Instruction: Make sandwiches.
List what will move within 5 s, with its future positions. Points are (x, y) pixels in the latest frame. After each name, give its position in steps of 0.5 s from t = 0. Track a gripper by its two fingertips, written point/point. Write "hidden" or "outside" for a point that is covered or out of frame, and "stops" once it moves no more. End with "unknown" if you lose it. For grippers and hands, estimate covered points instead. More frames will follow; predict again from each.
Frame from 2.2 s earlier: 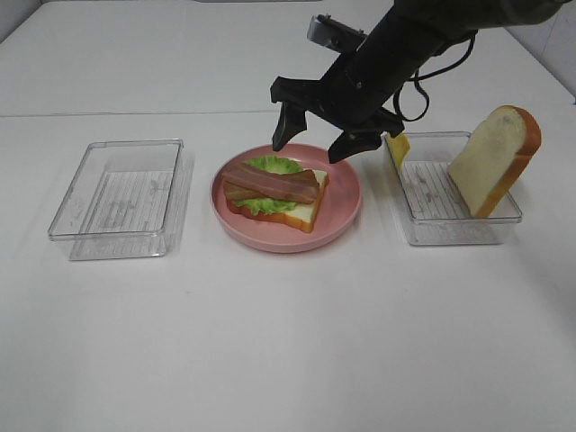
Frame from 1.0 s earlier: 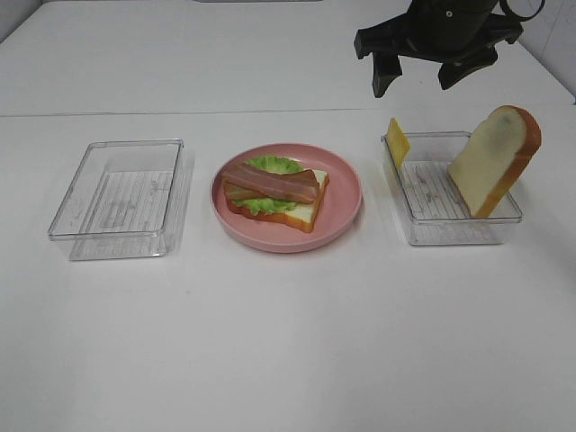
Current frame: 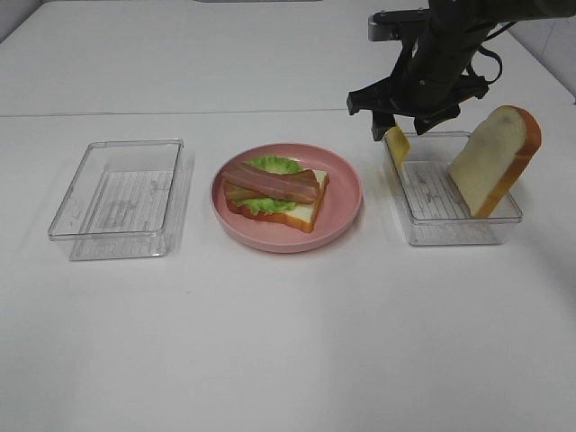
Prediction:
yellow cheese slice: (398, 147) (399, 146) (400, 145) (390, 127) (338, 103) (275, 126) (255, 157) (263, 177) (269, 183) (274, 186) (274, 186)
black robot gripper: (376, 140)/(419, 134) (384, 137)/(414, 132) (391, 134)/(409, 130) (386, 116)/(397, 112) (337, 95)/(349, 91) (273, 116)/(284, 116) (254, 146)/(266, 147) (273, 169)/(285, 169) (284, 146)/(313, 154) (311, 115)/(357, 126) (409, 69)/(466, 69)

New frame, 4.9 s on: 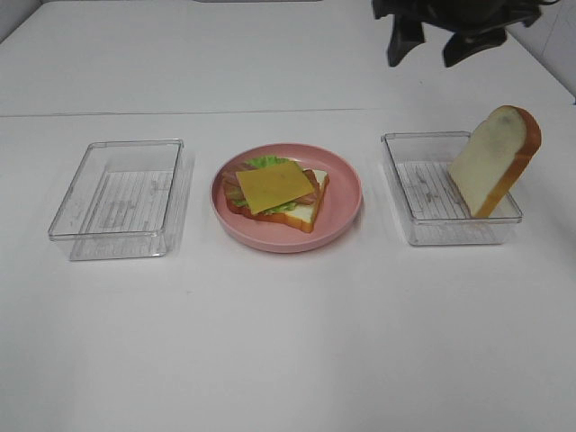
white bread slice: (495, 161) (495, 161) (495, 161) (485, 141) (428, 74) (294, 123) (265, 154) (261, 166) (268, 178) stops
black robot gripper: (392, 66)/(447, 66) (514, 89)/(573, 92) (491, 142)/(544, 152) (496, 122)/(521, 118) (445, 53)/(470, 53) (310, 107)/(330, 112) (279, 138)/(300, 149) (277, 153)/(299, 165) (265, 152)/(320, 192) (321, 155)/(389, 168) (428, 194)/(497, 196)

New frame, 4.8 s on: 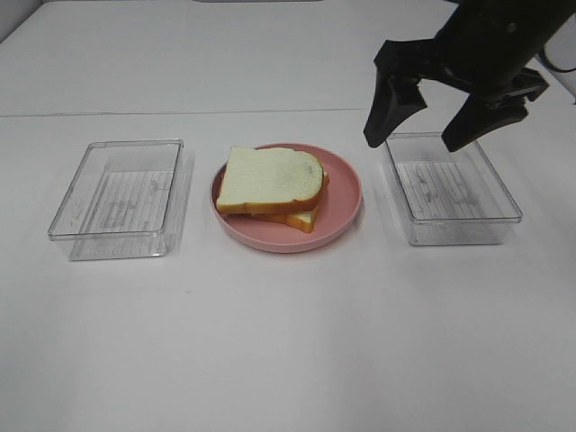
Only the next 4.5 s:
black robot gripper: (372, 147)/(450, 150) (512, 265)/(567, 265) outside outside outside outside outside outside outside outside

